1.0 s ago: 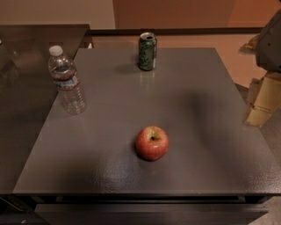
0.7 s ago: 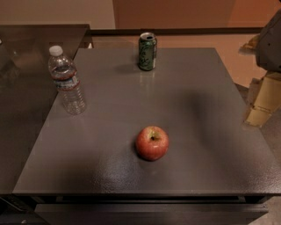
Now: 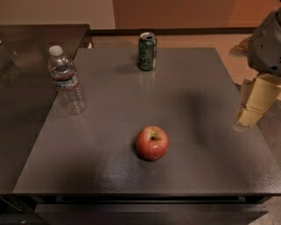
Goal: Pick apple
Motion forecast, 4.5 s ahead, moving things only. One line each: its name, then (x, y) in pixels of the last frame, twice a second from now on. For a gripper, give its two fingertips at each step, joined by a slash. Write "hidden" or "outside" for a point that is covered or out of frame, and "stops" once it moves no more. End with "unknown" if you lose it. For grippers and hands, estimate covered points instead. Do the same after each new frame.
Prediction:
red apple: (152, 143) (152, 143) (152, 143) (152, 143) (152, 143) (152, 143) (152, 143) (151, 139) (152, 134) (153, 116)
robot gripper: (239, 129)/(230, 53) (220, 136)/(209, 62) (201, 145)/(186, 73) (185, 157)/(167, 86) (173, 170)/(152, 96) (165, 176)/(144, 103) (157, 173)/(140, 115) (151, 159)/(141, 124) (151, 155)/(141, 120) (152, 137)/(142, 101)

